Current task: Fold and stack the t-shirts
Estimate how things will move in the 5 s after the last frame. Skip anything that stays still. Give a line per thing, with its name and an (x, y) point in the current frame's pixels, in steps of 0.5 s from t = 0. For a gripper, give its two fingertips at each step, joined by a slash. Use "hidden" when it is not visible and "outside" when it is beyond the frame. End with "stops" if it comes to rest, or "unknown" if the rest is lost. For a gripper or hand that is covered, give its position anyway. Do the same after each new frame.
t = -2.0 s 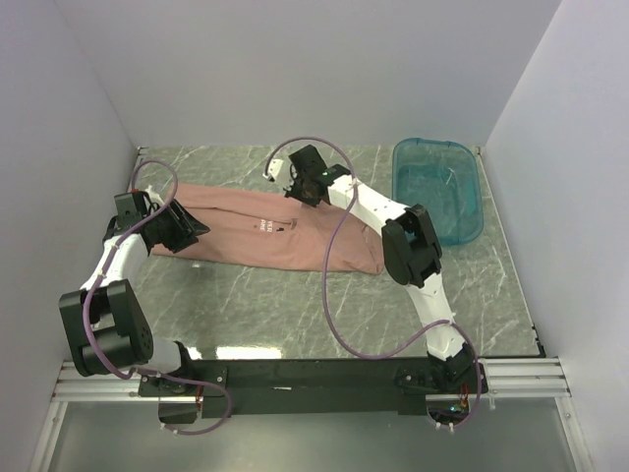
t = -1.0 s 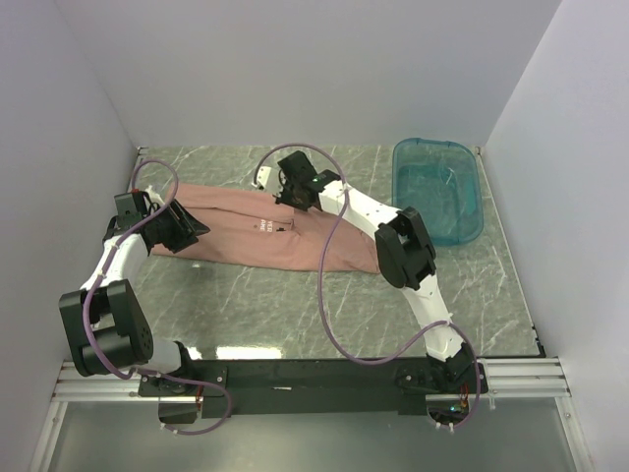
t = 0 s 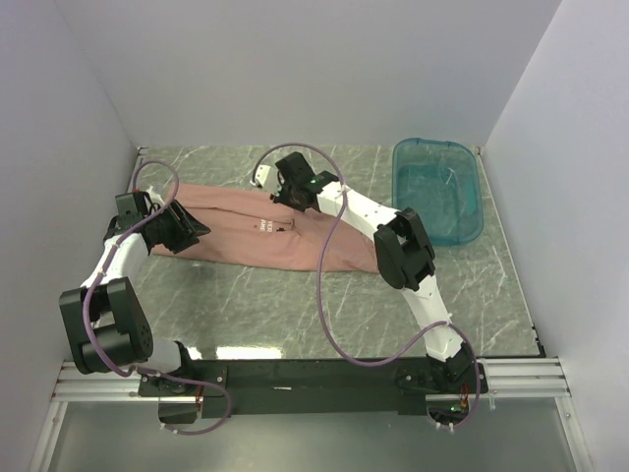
robot's left gripper: (198, 239)/(209, 230) (182, 242)/(196, 228) (179, 250)/(191, 236) (181, 258)/(191, 245) (183, 265)/(192, 253) (184, 265)/(192, 253) (160, 247)/(172, 231) (166, 225)/(178, 213) (140, 231)/(159, 211) (164, 261)/(172, 248) (166, 261)/(172, 251)
robot's right gripper: (296, 203)/(299, 196) (357, 243)/(364, 232) (372, 270)/(380, 263) (369, 269)/(376, 264) (376, 268)/(376, 268) (382, 274)/(382, 274) (390, 279)/(394, 275) (381, 282)/(384, 275) (331, 293)/(331, 281) (335, 275)/(336, 263) (341, 267)/(343, 256)

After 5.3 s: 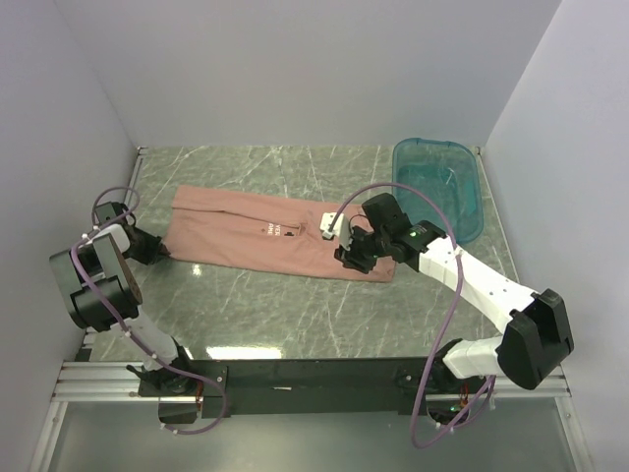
pink t-shirt: (277, 235) (270, 241) (258, 250) (258, 251) (258, 251) (258, 251) (258, 251) (258, 250) (254, 241) (243, 226) (239, 222)
robot's left gripper: (167, 254)/(168, 253) (157, 274)/(157, 274) (139, 287)/(142, 271) (150, 264)/(158, 240) (191, 205)/(208, 190) (294, 201)/(309, 210) (310, 203)/(320, 215) (312, 206)/(321, 217) (317, 204)/(317, 204) (273, 170)/(273, 170) (258, 162)/(269, 160)
robot's right gripper: (343, 266)/(346, 254) (346, 266)/(348, 254) (347, 263)/(350, 251) (350, 262)/(352, 250) (357, 260)/(360, 248) (364, 260)/(367, 248) (365, 264)/(367, 252) (366, 263)/(369, 251) (367, 262)/(369, 251) (367, 263)/(369, 251) (354, 273)/(355, 260)

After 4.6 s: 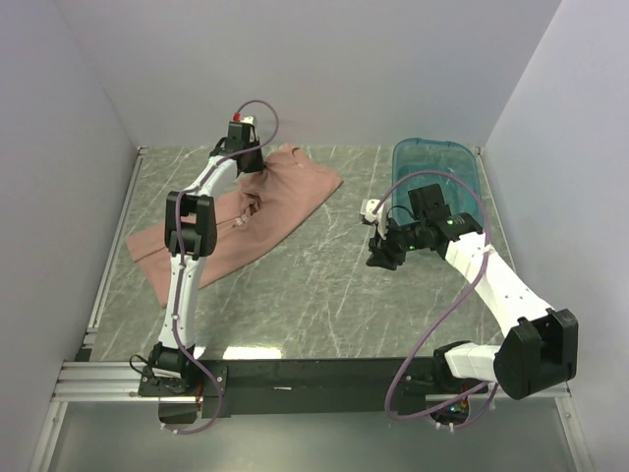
pink t-shirt: (239, 222) (239, 222) (239, 222) (239, 222) (240, 225) (247, 244) (257, 263) (268, 274) (273, 277) stops
robot's left gripper: (265, 167)/(266, 167) (247, 157)/(262, 154) (142, 204)/(167, 187) (118, 233)/(147, 210) (111, 236)/(141, 211) (112, 236)/(141, 211) (121, 233)/(150, 210) (147, 228)/(174, 210) (203, 238)/(222, 224) (235, 194)/(254, 186) (254, 196)/(265, 191)
robot's right gripper: (366, 263)/(368, 252) (339, 285)/(338, 272) (244, 296)/(240, 280) (221, 289)/(218, 273) (221, 270)/(220, 268) (237, 286)/(237, 286) (285, 313)/(285, 313) (308, 323)/(308, 323) (319, 313)/(313, 301) (348, 229)/(352, 217) (360, 225)/(365, 214)

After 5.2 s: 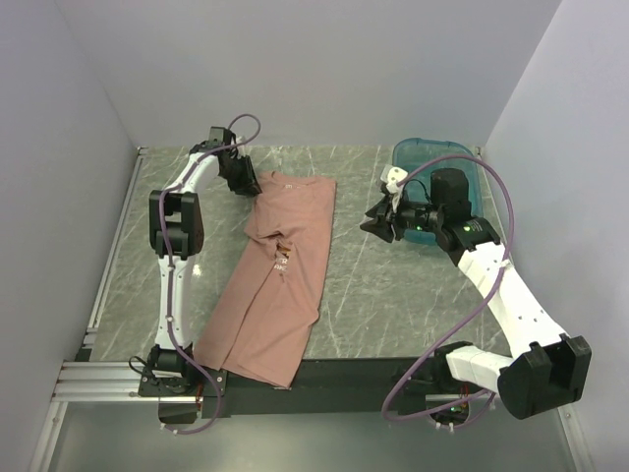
pink t-shirt: (273, 277) (268, 268) (257, 255) (255, 252) (255, 252) (255, 252) (255, 252) (255, 252) (255, 252) (258, 252) (268, 252)
robot's left gripper: (258, 195)/(262, 193) (251, 183)/(251, 183) (224, 169)/(224, 169) (179, 178)/(196, 165) (175, 220)/(193, 201) (169, 237)/(191, 220) (166, 240)/(189, 225) (165, 239)/(188, 224) (164, 239)/(188, 223) (164, 239)/(188, 223) (175, 238)/(198, 225)
robot's right gripper: (361, 225)/(365, 215) (363, 225)/(367, 214) (361, 228)/(366, 218) (353, 241)/(357, 231) (345, 242)/(355, 211) (321, 283)/(326, 263) (311, 297)/(317, 280) (302, 295)/(315, 287) (288, 303)/(300, 299) (295, 302)/(295, 302) (324, 285)/(324, 285)

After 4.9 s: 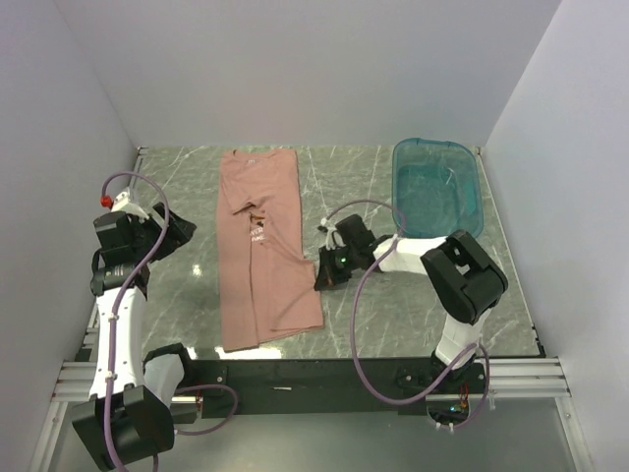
pink t-shirt: (263, 252) (279, 253) (284, 254) (289, 256) (289, 256) (287, 255) (274, 244) stops
robot's left gripper: (171, 239)/(194, 225) (186, 236)/(207, 225) (198, 233)/(216, 217) (212, 181)/(221, 173) (218, 179)/(226, 173) (223, 173)/(223, 173) (205, 166)/(206, 164) (162, 154)/(183, 136) (261, 231)/(280, 245) (258, 264)/(274, 290) (268, 287)/(277, 316)
robot's right gripper: (316, 288)/(316, 288) (339, 292)/(339, 292) (348, 289)/(357, 285) (359, 252)/(366, 242) (370, 246)/(377, 237) (374, 246)/(381, 237) (375, 250)/(381, 242) (364, 265)/(369, 252) (366, 292)/(359, 262) (364, 293)/(357, 266) (354, 292)/(347, 268)

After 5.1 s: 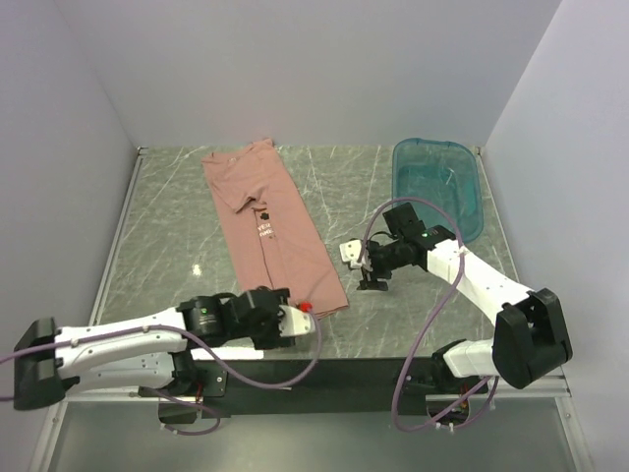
robot's left gripper: (278, 304)/(281, 332) (282, 328)/(280, 350) (284, 327)/(284, 336) (281, 332)/(281, 332) (281, 335)/(281, 335) (281, 335)/(281, 335) (279, 335)/(279, 335) (281, 327)/(281, 327) (282, 333)/(282, 333) (284, 331)/(283, 343) (290, 328)/(290, 340)
robot's right gripper: (356, 288)/(351, 264) (355, 288)/(350, 263) (355, 290)/(349, 265) (357, 313)/(345, 291) (345, 314)/(334, 296) (337, 311)/(329, 298) (332, 302)/(332, 302) (334, 301)/(334, 301) (336, 300)/(332, 293) (347, 305)/(338, 285) (349, 303)/(341, 283)

